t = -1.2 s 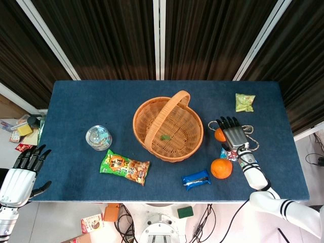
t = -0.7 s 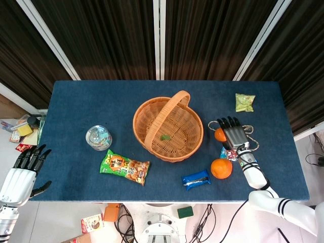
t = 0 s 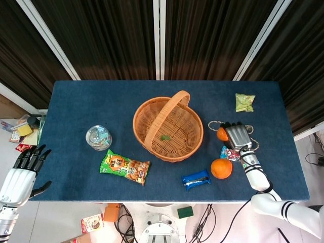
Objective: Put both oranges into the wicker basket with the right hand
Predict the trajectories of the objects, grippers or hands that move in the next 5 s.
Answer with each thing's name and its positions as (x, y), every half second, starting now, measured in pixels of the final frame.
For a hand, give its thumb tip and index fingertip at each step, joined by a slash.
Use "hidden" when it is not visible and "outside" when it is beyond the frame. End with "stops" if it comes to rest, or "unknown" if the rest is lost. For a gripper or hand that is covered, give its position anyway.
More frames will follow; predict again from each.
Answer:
small orange: (223, 134) (203, 130) (174, 134) (161, 132) stops
large orange: (221, 169) (221, 169) (221, 169) (221, 169) (221, 169) (221, 169) (221, 169) (221, 169) (221, 168) (217, 164) (197, 146)
left robot hand: (51, 182)/(51, 150) (50, 182)/(50, 150) (49, 181)/(48, 149) (51, 182)/(52, 150) (55, 184)/(56, 152) (55, 184)/(57, 152) (54, 183)/(56, 151) (53, 183)/(54, 151) stops
right robot hand: (224, 142)/(221, 125) (205, 139)/(199, 120) (177, 142)/(170, 124) (166, 141)/(160, 121) (170, 140)/(159, 115) (213, 155)/(203, 127) (251, 172)/(238, 142) (233, 182)/(219, 155) (225, 179)/(214, 157) (220, 175)/(210, 154) (200, 157)/(190, 136)

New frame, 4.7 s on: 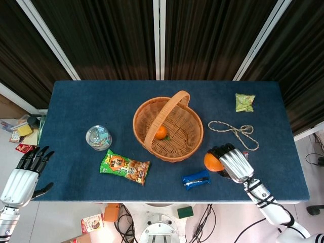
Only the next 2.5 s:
large orange: (215, 161) (185, 136) (170, 146) (169, 146) (172, 149) (172, 149)
right robot hand: (218, 172)/(208, 151) (188, 147)/(179, 126) (172, 155)/(163, 136) (173, 153)/(159, 131) (213, 151)/(204, 120) (282, 171)/(284, 138)

